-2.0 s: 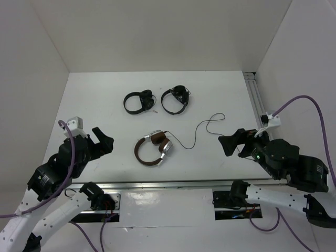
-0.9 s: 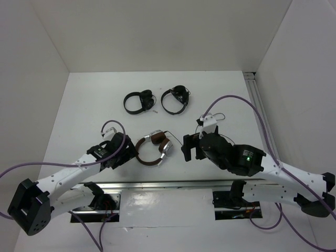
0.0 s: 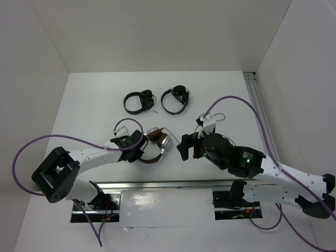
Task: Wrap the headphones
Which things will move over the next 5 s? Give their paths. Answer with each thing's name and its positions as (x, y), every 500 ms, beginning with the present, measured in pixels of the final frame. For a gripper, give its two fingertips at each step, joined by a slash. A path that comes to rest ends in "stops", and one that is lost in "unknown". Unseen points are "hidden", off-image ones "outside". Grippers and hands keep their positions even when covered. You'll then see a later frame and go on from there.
brown and silver wired headphones: (152, 145) (145, 145) (132, 131) (127, 129) (126, 130) (124, 128) (122, 126) (132, 123) (138, 119) (133, 109) (128, 101)
robot's left gripper: (137, 156)/(138, 156) (127, 157)/(127, 157) (106, 129)/(106, 129) (101, 130)/(101, 130) (102, 130)/(102, 130) (100, 126)/(100, 126) (98, 127)/(98, 127) (110, 124)/(110, 124) (115, 120)/(115, 120) (108, 111)/(109, 111) (105, 106)/(105, 106)
robot's right gripper: (178, 146)/(196, 139) (179, 146)/(196, 138) (166, 149)/(178, 137) (161, 142)/(170, 130) (158, 145)/(165, 133) (158, 146)/(161, 141) (160, 141)/(160, 141) (155, 141)/(156, 140) (149, 141)/(150, 138) (150, 145)/(152, 141) (150, 149)/(150, 149)

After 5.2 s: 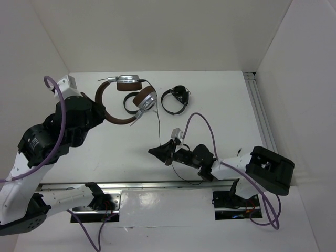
brown and silver wired headphones: (127, 99) (130, 99) (131, 106) (123, 111) (118, 111) (111, 102) (110, 100) (113, 101) (129, 107) (134, 105) (126, 99)
robot's left gripper: (102, 106)/(103, 106) (108, 110)/(109, 110) (113, 121)/(113, 121) (107, 129)/(108, 128) (103, 125)/(103, 125) (91, 117)/(91, 116) (91, 112)/(91, 112) (89, 109)/(89, 108) (111, 112)/(111, 112) (120, 116)/(120, 116) (114, 116)/(114, 115)
robot's right gripper: (148, 151)/(148, 151) (141, 148)/(141, 148) (133, 154)/(133, 154) (127, 162)/(127, 162) (131, 162)/(131, 162) (149, 158)/(149, 158) (161, 151)/(161, 151) (171, 126)/(171, 126) (159, 131)/(159, 131) (147, 139)/(147, 139) (136, 147)/(136, 147)

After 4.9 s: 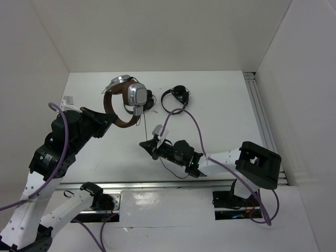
brown and silver wired headphones: (125, 100) (127, 97) (126, 105) (123, 107) (126, 114) (131, 122) (135, 125) (139, 124) (140, 124) (144, 124) (143, 128)
robot's left gripper: (115, 115)/(115, 115) (113, 110)/(113, 110) (110, 119)/(110, 119) (106, 120)/(106, 119) (108, 126)/(109, 126) (109, 127)/(109, 127) (113, 128)/(113, 128) (120, 126)/(120, 126) (118, 126)/(118, 126) (121, 126)/(121, 125) (121, 128)/(121, 128)
robot's right gripper: (140, 144)/(140, 144) (126, 154)/(126, 154) (126, 161)/(126, 161) (113, 156)/(113, 156) (117, 146)/(117, 146) (129, 137)/(129, 137) (139, 134)/(139, 134) (151, 121)/(151, 121) (160, 119)/(160, 119) (168, 101)/(170, 99) (174, 94)/(177, 91)

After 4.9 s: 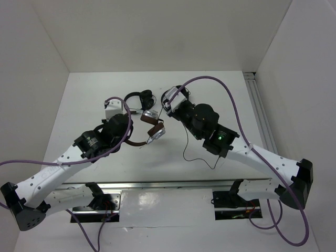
brown and silver wired headphones: (143, 128) (144, 130) (154, 131) (163, 141) (158, 138) (144, 130) (128, 115) (129, 102) (136, 100) (137, 103) (138, 105)
robot's left gripper: (121, 128)/(121, 127) (121, 129)/(122, 129) (132, 128)/(133, 128) (151, 134)/(151, 134) (143, 129)/(143, 129) (120, 122)/(120, 122) (111, 120)/(111, 120) (104, 100)/(104, 100) (114, 104)/(114, 104) (117, 106)/(118, 106) (118, 107)/(118, 107)
robot's right gripper: (169, 97)/(172, 94) (182, 87)/(185, 85) (173, 76)/(173, 76) (160, 87)/(160, 87) (160, 97)/(160, 97) (160, 103)/(160, 103) (154, 118)/(154, 118) (148, 136)/(148, 135) (142, 136)/(144, 129) (135, 144)/(137, 137) (140, 127)/(144, 118)

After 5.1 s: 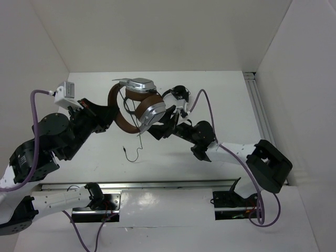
brown and silver wired headphones: (138, 106) (142, 107) (141, 101) (141, 98) (137, 91) (132, 80) (128, 74) (129, 83) (132, 104) (130, 119) (134, 131)
robot's left gripper: (118, 107)/(118, 107) (122, 108)/(122, 108) (118, 103)/(119, 103) (114, 98)/(114, 98) (111, 91)/(111, 91) (106, 84)/(106, 84) (100, 77)/(100, 77) (102, 84)/(103, 84) (106, 100)/(106, 100) (106, 110)/(106, 110) (114, 119)/(115, 119)
robot's right gripper: (142, 125)/(145, 115) (139, 129)/(141, 118) (134, 133)/(134, 133) (133, 141)/(133, 141) (127, 163)/(127, 161) (124, 175)/(124, 172) (125, 180)/(125, 180) (127, 165)/(127, 165) (127, 142)/(127, 142) (136, 123)/(136, 123) (149, 108)/(149, 108)

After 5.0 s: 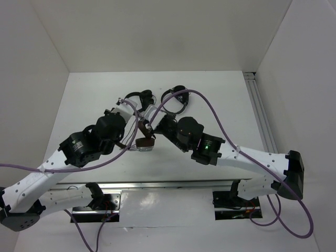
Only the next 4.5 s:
brown and silver wired headphones: (134, 131) (147, 147) (146, 150) (146, 155) (146, 144) (148, 127) (149, 111) (149, 95) (145, 93) (146, 104)
robot's left gripper: (114, 119)/(115, 119) (133, 129)/(133, 129) (132, 129)/(132, 129) (132, 131)/(132, 131) (129, 122)/(130, 122) (119, 103)/(119, 103) (124, 93)/(124, 93) (122, 93)/(122, 93) (118, 92)/(118, 92) (118, 103)/(119, 103)
robot's right gripper: (149, 108)/(149, 108) (154, 100)/(154, 100) (163, 92)/(163, 92) (160, 94)/(160, 94) (155, 108)/(155, 108) (149, 130)/(149, 130) (142, 141)/(142, 141) (139, 150)/(139, 147) (131, 159)/(131, 159) (123, 160)/(123, 160)

